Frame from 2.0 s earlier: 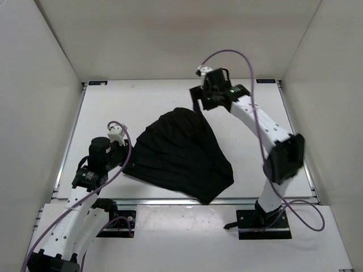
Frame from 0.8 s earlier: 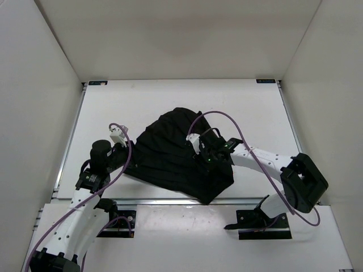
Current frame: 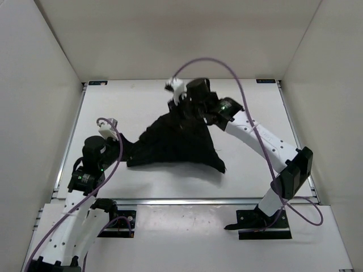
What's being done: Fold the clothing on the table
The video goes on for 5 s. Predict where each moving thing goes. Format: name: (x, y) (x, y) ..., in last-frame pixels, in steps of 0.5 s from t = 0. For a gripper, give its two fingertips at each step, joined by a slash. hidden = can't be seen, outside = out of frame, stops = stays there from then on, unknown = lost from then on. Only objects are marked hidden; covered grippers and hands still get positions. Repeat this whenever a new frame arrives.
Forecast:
black pleated skirt: (175, 141) (186, 141) (197, 144) (200, 145) (202, 145) (199, 133) (194, 110) (187, 105) (183, 110) (182, 121) (181, 122)
robot's left gripper: (136, 145)/(139, 145) (130, 137)/(133, 137) (162, 171)/(165, 170) (179, 180)/(187, 177) (189, 182)/(191, 181) (176, 143)/(176, 143) (138, 88)/(138, 88) (144, 58)/(144, 58) (152, 135)/(155, 131) (148, 161)/(157, 155) (155, 160)/(161, 157)
robot's right gripper: (168, 124)/(168, 124) (215, 100)/(215, 100) (226, 154)/(226, 154) (223, 154)/(223, 154) (223, 153)/(223, 153) (228, 133)/(228, 133) (241, 83)/(241, 83) (229, 62)/(229, 62) (222, 120)/(224, 121) (221, 145)/(229, 148) (221, 145)/(228, 149)

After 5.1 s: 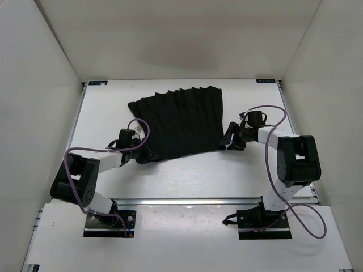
black pleated skirt: (181, 122) (184, 125) (186, 143) (188, 150) (187, 148) (187, 147) (187, 147) (192, 144) (201, 139) (189, 139) (187, 139)
robot's left gripper: (155, 159)/(159, 157) (154, 155)/(154, 155) (147, 164)/(147, 164) (147, 157)/(147, 157) (144, 133)/(152, 125) (137, 156)/(148, 148) (140, 165)/(150, 158) (148, 159)/(148, 159) (175, 154)/(175, 154) (172, 154)/(172, 154) (165, 157)/(171, 152)
robot's right gripper: (221, 144)/(227, 147) (225, 149)/(225, 149) (232, 165)/(232, 165) (230, 155)/(230, 155) (228, 117)/(235, 123) (230, 148)/(240, 154) (225, 160)/(234, 166) (228, 164)/(228, 164) (239, 125)/(239, 125) (178, 140)/(178, 140) (169, 152)/(171, 151)

